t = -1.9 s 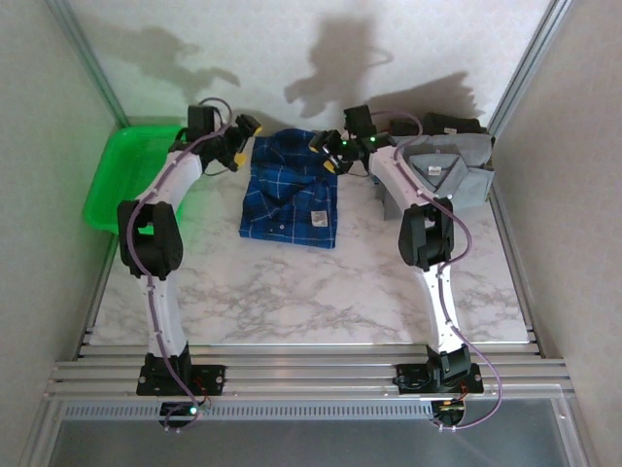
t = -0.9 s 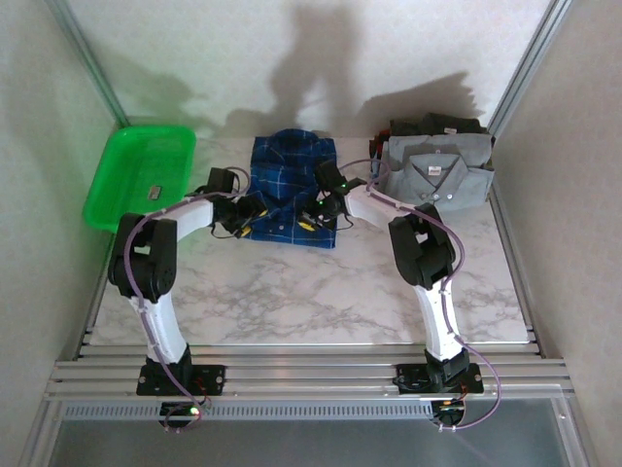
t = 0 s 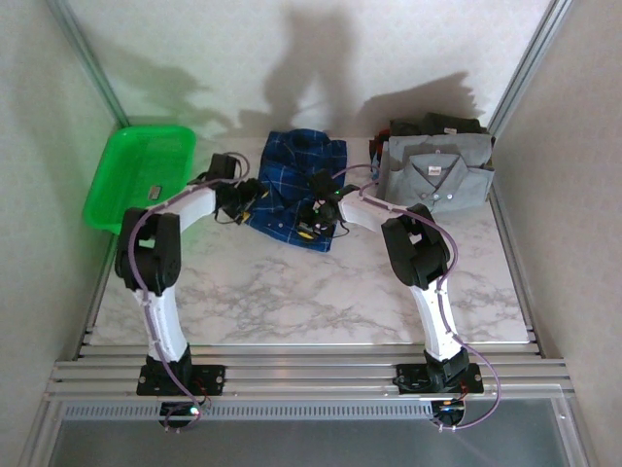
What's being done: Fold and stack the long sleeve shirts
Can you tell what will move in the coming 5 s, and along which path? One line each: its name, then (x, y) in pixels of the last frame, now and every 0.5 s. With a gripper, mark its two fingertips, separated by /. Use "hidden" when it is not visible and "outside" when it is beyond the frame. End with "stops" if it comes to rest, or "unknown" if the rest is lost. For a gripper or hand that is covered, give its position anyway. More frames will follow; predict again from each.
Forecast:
blue plaid shirt: (298, 189) (298, 191) (301, 191) (303, 191) (303, 192) (303, 192) (303, 194) (302, 197) (302, 201) stops
robot's left gripper: (249, 212)/(264, 195) (248, 210)/(262, 191) (256, 209)/(267, 193) (261, 195)/(272, 180) (258, 208)/(270, 194) (261, 209)/(268, 201) (269, 194)/(269, 194) (288, 173)/(288, 173) (277, 176)/(292, 152) (242, 216)/(260, 191) (272, 268)/(285, 245)
robot's right gripper: (303, 234)/(303, 234) (305, 237)/(305, 237) (305, 237)/(305, 237) (305, 238)/(305, 238) (306, 238)/(306, 238) (307, 239)/(307, 239) (307, 240)/(307, 240) (306, 244)/(306, 244) (307, 248)/(315, 250) (329, 220)/(342, 225) (320, 227)/(331, 232)

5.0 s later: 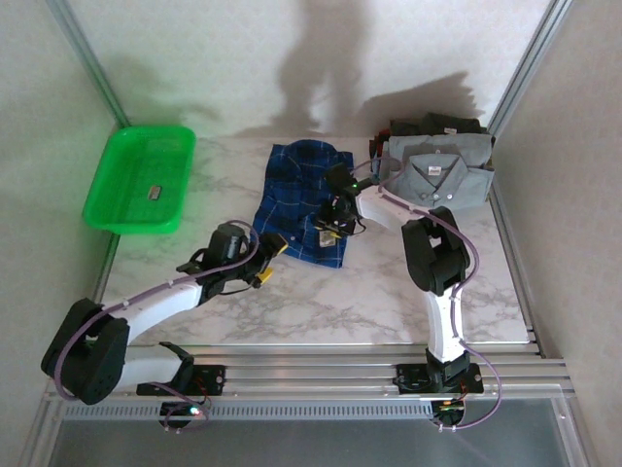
blue plaid shirt: (303, 203) (303, 203) (304, 201) (304, 199) (301, 210) (297, 229) (297, 228) (296, 227) (294, 229) (292, 233) (292, 235)
robot's left gripper: (272, 268)/(285, 245) (285, 268)/(296, 248) (296, 261)/(304, 247) (299, 248)/(302, 242) (290, 258)/(291, 258) (277, 276)/(278, 276) (277, 276)/(278, 276) (277, 278)/(278, 277) (273, 279)/(274, 279) stops
robot's right gripper: (320, 227)/(331, 232) (316, 219)/(318, 221) (314, 210)/(314, 210) (324, 222)/(324, 222) (324, 227)/(335, 233) (301, 248)/(312, 255) (296, 253)/(306, 259) (294, 234)/(294, 234) (298, 209)/(307, 218) (298, 229)/(300, 231) (282, 234)/(285, 237)

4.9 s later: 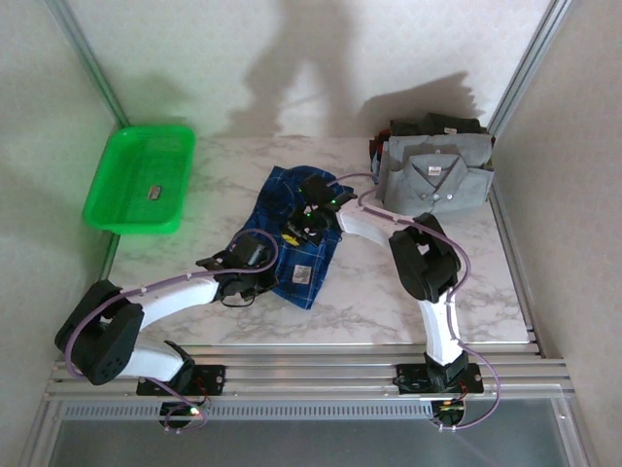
blue plaid shirt: (292, 233) (293, 242) (307, 264) (314, 271) (314, 271) (314, 270) (315, 270) (312, 271) (296, 274) (303, 269) (299, 262)
robot's left gripper: (272, 282)/(273, 281) (266, 285)/(267, 285) (249, 298)/(256, 294) (245, 296)/(261, 278) (253, 297)/(262, 281) (254, 301)/(263, 286) (261, 292)/(266, 287) (257, 258)/(259, 257) (267, 246)/(268, 246) (269, 244)/(271, 244) (260, 234)/(262, 234)
robot's right gripper: (286, 237)/(287, 239) (279, 235)/(288, 243) (295, 264)/(307, 273) (299, 241)/(316, 253) (304, 247)/(307, 248) (306, 258)/(308, 259) (308, 265)/(309, 265) (294, 272)/(295, 272) (267, 270)/(269, 271) (298, 247)/(306, 254) (361, 249)/(374, 256)

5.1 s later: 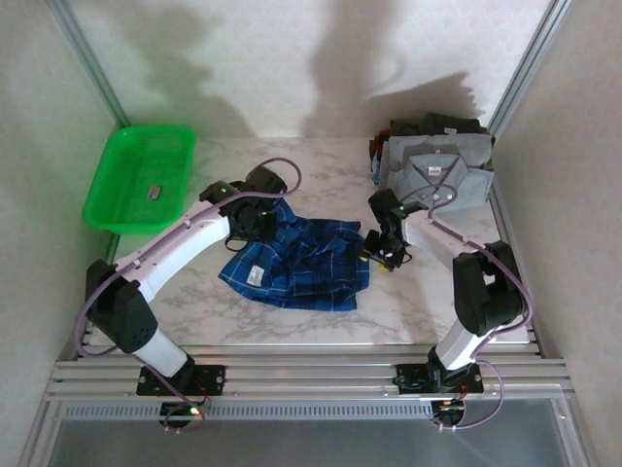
blue plaid shirt: (298, 261) (310, 263) (322, 266) (324, 265) (326, 264) (327, 264) (327, 263) (327, 262) (327, 260) (338, 257) (342, 256)
robot's left gripper: (260, 232)/(262, 232) (287, 229)/(289, 230) (322, 240)/(324, 241) (353, 257)/(354, 257) (344, 263)/(360, 262) (326, 215)/(356, 202) (290, 244)/(317, 232) (290, 252)/(316, 241) (290, 257)/(316, 245) (264, 184)/(288, 168) (235, 212)/(260, 195)
robot's right gripper: (366, 259)/(379, 266) (368, 270)/(372, 273) (368, 271)/(372, 273) (369, 271)/(372, 273) (366, 264)/(380, 273) (367, 243)/(386, 257) (345, 260)/(367, 265) (351, 262)/(376, 265) (349, 260)/(352, 261) (398, 212)/(399, 212) (314, 250)/(315, 250)

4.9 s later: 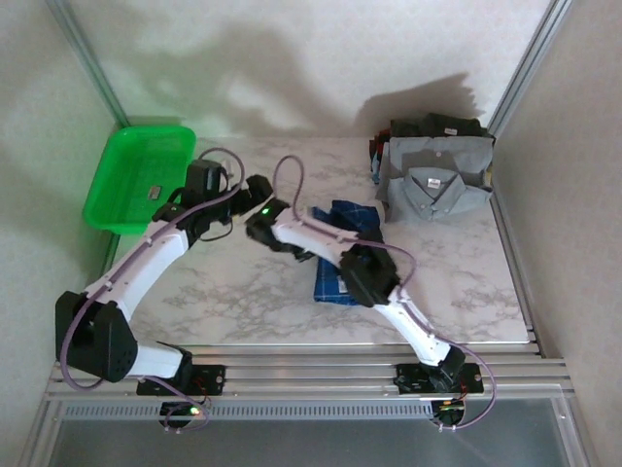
blue plaid shirt: (347, 254) (318, 268) (318, 268) (317, 267) (315, 262) (314, 255) stops
grey button-up shirt: (436, 183) (437, 197) (436, 202) stops
robot's left gripper: (243, 205)/(268, 188) (229, 210)/(252, 191) (259, 290)/(284, 271) (280, 293)/(301, 278) (277, 253)/(288, 251) (282, 195)/(307, 196) (274, 218)/(300, 209) (288, 237)/(314, 231) stops
robot's right gripper: (328, 243)/(329, 242) (275, 268)/(296, 264) (378, 251)/(402, 257) (367, 281)/(383, 289) (316, 303)/(317, 304) (286, 288)/(299, 304) (395, 257)/(414, 266) (438, 284)/(451, 301) (443, 275)/(452, 292) (447, 262)/(454, 276) (449, 265)/(449, 267)

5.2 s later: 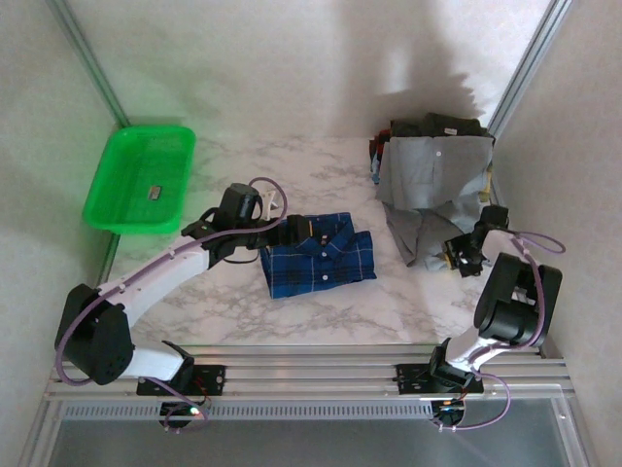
grey button-up shirt: (434, 201) (434, 187) (434, 173) (434, 165) (431, 160) (429, 155) (427, 151) (430, 156) (430, 159) (429, 164) (428, 171)
robot's left gripper: (284, 234)/(310, 229) (292, 233)/(318, 228) (316, 210)/(340, 205) (360, 191)/(383, 188) (384, 175)/(405, 169) (382, 173)/(403, 164) (380, 159)/(399, 149) (380, 165)/(399, 155) (377, 162)/(395, 152) stops
robot's right gripper: (449, 260)/(449, 260) (461, 185)/(461, 185) (445, 142)/(445, 142) (442, 111)/(442, 111) (442, 93)/(442, 93) (440, 87)/(440, 87) (436, 98)/(435, 106) (439, 84)/(438, 107) (457, 59)/(454, 90) (423, 97)/(423, 126) (430, 96)/(433, 129)

